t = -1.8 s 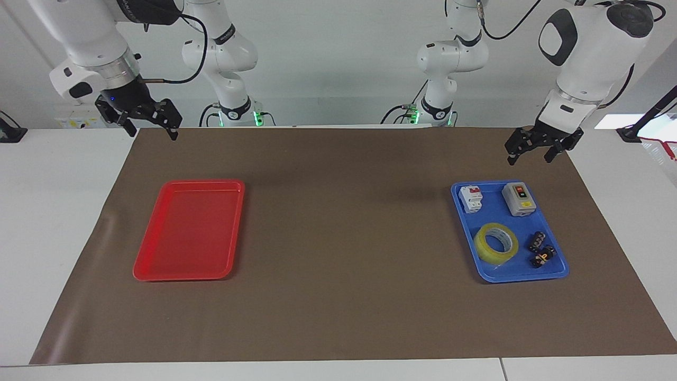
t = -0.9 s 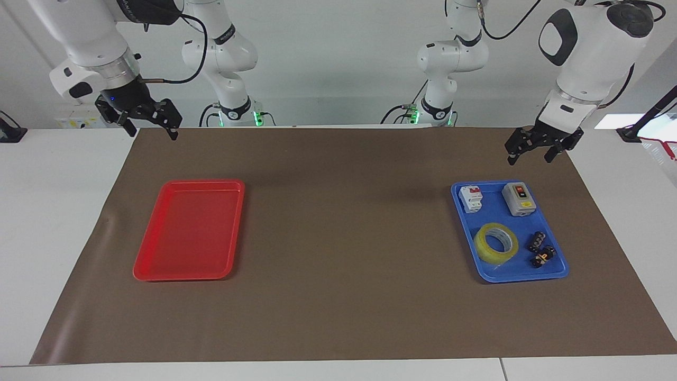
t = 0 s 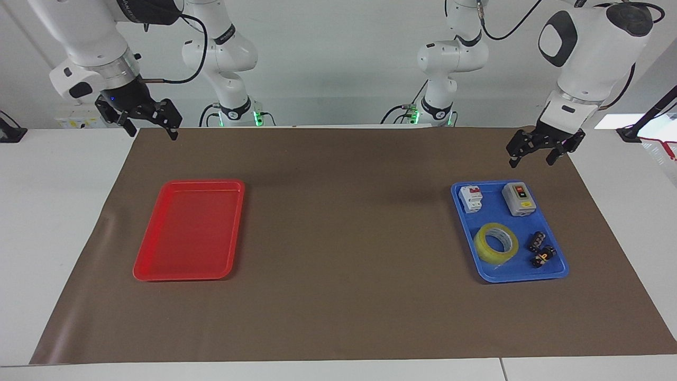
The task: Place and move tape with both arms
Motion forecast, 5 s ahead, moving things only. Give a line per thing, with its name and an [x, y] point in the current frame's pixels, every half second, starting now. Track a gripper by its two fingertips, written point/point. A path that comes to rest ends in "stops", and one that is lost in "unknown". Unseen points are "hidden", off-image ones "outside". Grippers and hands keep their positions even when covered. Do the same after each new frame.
yellow tape roll: [496, 243] [496, 243] [496, 243] [496, 243] [497, 243] [479, 228] [433, 214] [373, 211] [348, 209] [339, 206] [338, 206]
robot's left gripper: [515, 165]/[550, 162] [508, 203]/[540, 200] [507, 235]/[536, 231] [499, 238]/[526, 233] [507, 240]/[514, 239] [516, 218]/[523, 217] [442, 210]/[448, 208] [379, 207]/[384, 205] [358, 206]/[364, 204] [350, 204]/[355, 202] [340, 208]/[360, 203]

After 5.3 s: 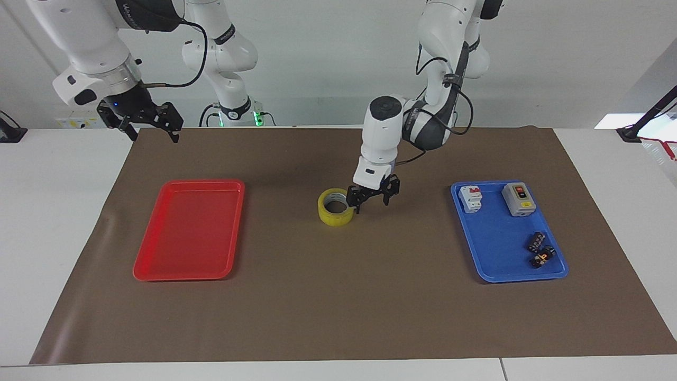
yellow tape roll: [336, 206] [336, 206] [336, 206] [336, 206] [336, 206] [336, 206] [336, 207] [336, 208] [317, 211] [258, 219] [210, 221]
robot's left gripper: [356, 212]/[382, 204] [414, 210]/[443, 204] [473, 195]/[504, 189] [510, 174]/[542, 167] [513, 167]/[545, 161] [518, 164]/[551, 161] [521, 163]/[554, 159] [518, 159]/[551, 155] stops
robot's right gripper: [136, 138]/[175, 139] [201, 163]/[238, 159] [278, 191]/[310, 189] [296, 201]/[326, 199] [303, 209]/[332, 205] [300, 216]/[328, 211] [308, 217]/[334, 213] [318, 217]/[327, 215] [307, 216]/[313, 215] [233, 227]/[240, 226] [187, 233]/[194, 230]

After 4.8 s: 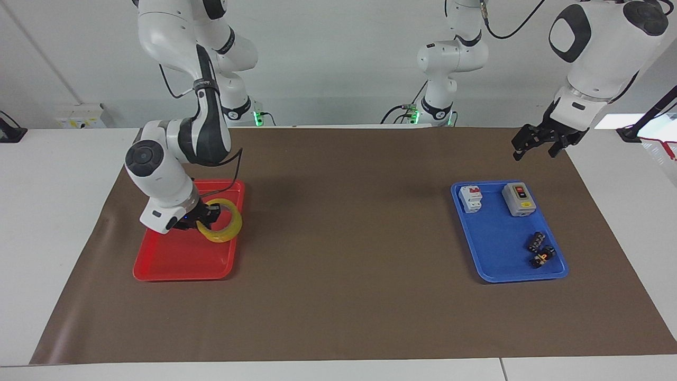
yellow tape roll: [219, 220] [194, 222] stops
robot's right gripper: [201, 229]/[208, 227] [176, 233]/[183, 231] [180, 231]/[187, 228] [169, 234]/[189, 227] [160, 222]/[196, 215] [164, 180]/[201, 185] [132, 131]/[172, 136] [138, 136]/[178, 139] [142, 132]/[181, 134] stops

